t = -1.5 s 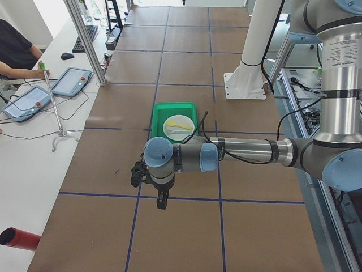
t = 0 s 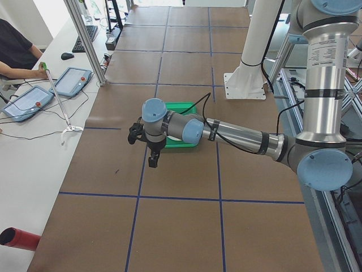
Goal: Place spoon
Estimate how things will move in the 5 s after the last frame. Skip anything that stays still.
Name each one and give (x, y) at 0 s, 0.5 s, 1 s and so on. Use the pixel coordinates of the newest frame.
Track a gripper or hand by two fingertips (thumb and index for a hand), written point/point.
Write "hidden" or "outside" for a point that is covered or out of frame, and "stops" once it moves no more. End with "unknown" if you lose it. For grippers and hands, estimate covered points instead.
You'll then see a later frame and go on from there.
yellow plastic spoon: hidden (179, 125) (179, 125) (179, 125) (179, 125) (179, 125) (178, 123) (177, 121) (176, 118) (172, 113) (173, 111)
reacher stick with green handle: (58, 101) (60, 100) (62, 99) (64, 97) (66, 95) (67, 95) (68, 94) (70, 93) stops
robot gripper: (153, 168)/(153, 164) (164, 132)/(164, 129) (169, 129)/(169, 126) (174, 129)/(174, 126) (178, 130)/(178, 127) (179, 129)/(179, 127) (179, 127)/(179, 125) (178, 123)/(178, 121) (177, 120)/(177, 118) (173, 114)/(173, 113) (173, 113)/(173, 111)
human hand: (45, 70)/(48, 73) (45, 70)/(49, 73) (45, 70)/(49, 72) (45, 69)/(49, 72) (45, 69)/(50, 72) (46, 66)/(51, 72) (47, 64)/(52, 71) stops

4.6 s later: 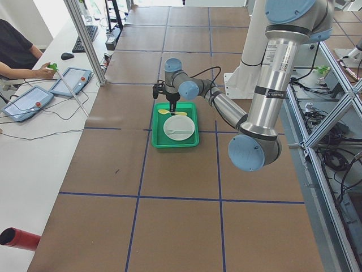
robot gripper: (173, 114)/(173, 112) (173, 113)/(173, 111) (174, 112)/(174, 110) (175, 111)/(175, 109) (176, 111)/(176, 108) (166, 120)/(166, 117) (154, 131)/(154, 128) (141, 142)/(142, 139) (152, 175)/(152, 171) (165, 206)/(165, 202) (169, 210)/(170, 207)

